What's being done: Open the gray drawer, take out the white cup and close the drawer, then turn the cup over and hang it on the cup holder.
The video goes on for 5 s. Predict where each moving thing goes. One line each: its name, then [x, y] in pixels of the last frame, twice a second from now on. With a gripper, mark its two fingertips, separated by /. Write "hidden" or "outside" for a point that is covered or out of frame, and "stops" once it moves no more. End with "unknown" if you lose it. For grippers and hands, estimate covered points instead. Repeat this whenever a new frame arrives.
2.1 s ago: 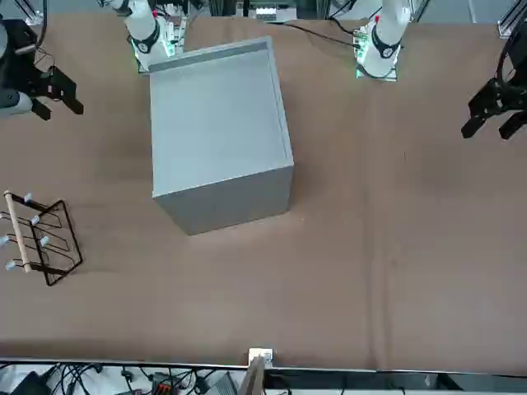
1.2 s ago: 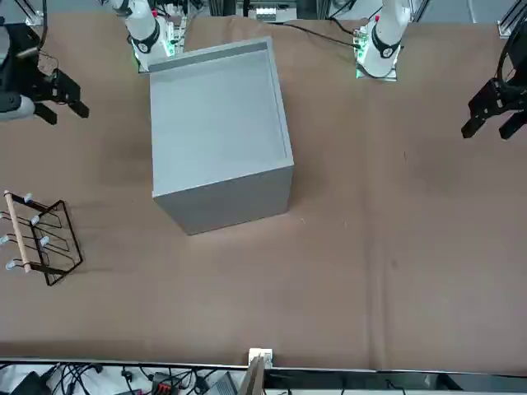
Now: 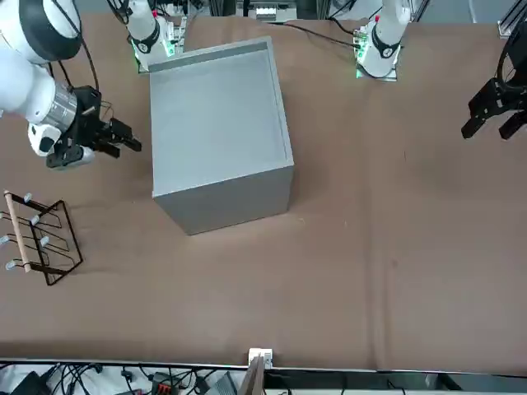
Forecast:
gray drawer with wooden interior: hidden hidden hidden hidden hidden [175, 148] [160, 151] [146, 154] [136, 156] stops
left gripper: [140, 148]/[118, 155] [151, 157]/[130, 162] [157, 157]/[137, 164] [161, 156]/[142, 166] [159, 156]/[142, 167] [134, 156]/[118, 168] [118, 155]/[102, 169] [101, 154]/[86, 170] [89, 154]/[71, 170] [77, 152]/[54, 167] [89, 149]/[66, 163]

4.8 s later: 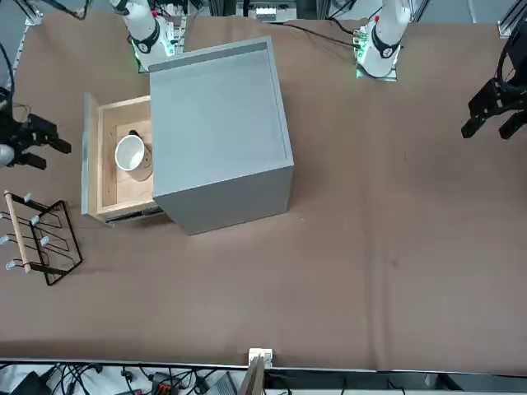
white cup: [133, 157] [133, 157] [133, 157] [133, 157] [133, 157] [133, 156] [129, 153] [124, 147] [88, 139] [45, 132] [20, 145]
left gripper: [70, 150]/[45, 165] [109, 147]/[87, 161] [139, 146]/[120, 158] [146, 146]/[129, 159] [149, 148]/[136, 159] [149, 147]/[141, 154] [144, 144]/[137, 150] [138, 137]/[131, 142] [104, 126]/[97, 130] [63, 118]/[55, 122] [34, 129]/[27, 133]

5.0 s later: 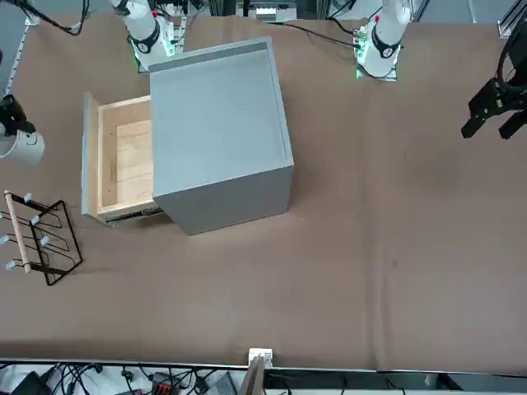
gray drawer with wooden interior: [133, 156] [133, 156] [133, 156] [133, 156] [133, 156] [133, 156] [133, 156] [133, 156] [133, 156] [138, 156] [155, 152]
white cup: [20, 145] [35, 159] [63, 166] [65, 163] [67, 161] [72, 159] stops
left gripper: [34, 129]/[27, 133] [49, 142]/[43, 146] [74, 151]/[68, 156] [74, 146]/[68, 152] [75, 145]/[69, 151] [79, 140]/[65, 157] [68, 128]/[54, 151] [64, 139]/[53, 156] [61, 151]/[53, 162] [79, 167]/[74, 175] [105, 174]/[100, 180]

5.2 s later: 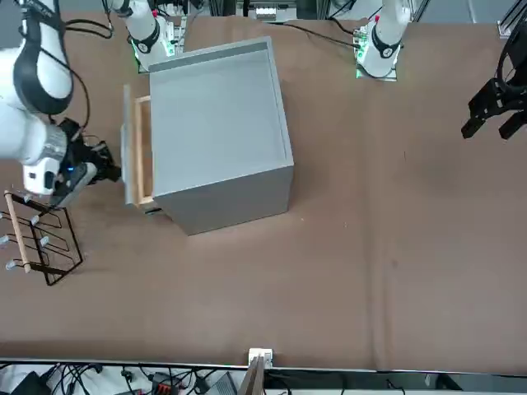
left gripper: [121, 172]/[117, 179] [139, 169]/[135, 176] [157, 166]/[154, 173] [117, 161]/[113, 168] [59, 147]/[53, 157] [34, 133]/[26, 151] [38, 129]/[29, 154] [47, 133]/[36, 158] [56, 138]/[43, 161] [63, 140]/[49, 164] [67, 141]/[54, 164]

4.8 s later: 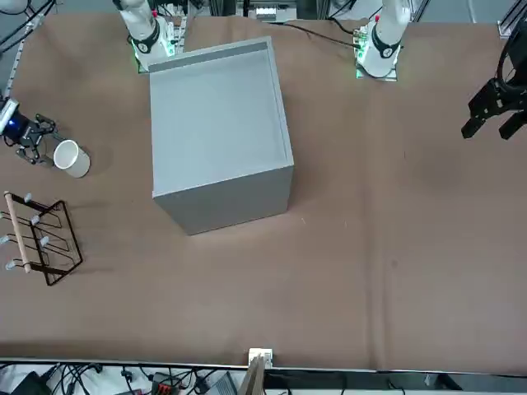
white cup: [72, 159] [72, 159] [72, 159] [67, 158] [47, 151] [28, 144] [8, 137] [6, 150] [14, 161] [41, 170] [59, 175]
left gripper: [66, 141]/[53, 165] [68, 142]/[54, 164] [64, 146]/[58, 156] [58, 146]/[53, 156] outside outside outside outside [8, 142]/[0, 151] [39, 150]/[30, 162] [59, 162]/[49, 174]

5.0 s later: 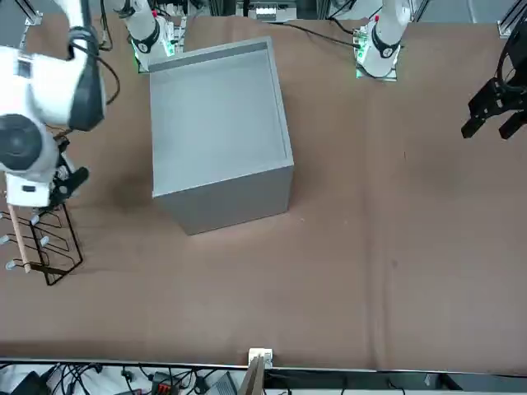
white cup: [59, 175] [41, 174] [31, 165] [17, 161] [10, 172] [6, 183] [7, 193] [8, 201] [11, 205] [14, 209] [16, 211]
left gripper: [59, 162]/[49, 174] [35, 171]/[30, 183] [27, 164]/[27, 175] [14, 154]/[16, 164] [5, 162]/[7, 171] [0, 171]/[3, 180] [0, 181]/[4, 190] [0, 190]/[4, 199] [3, 194]/[8, 203] [9, 198]/[15, 207] [13, 200]/[19, 209]

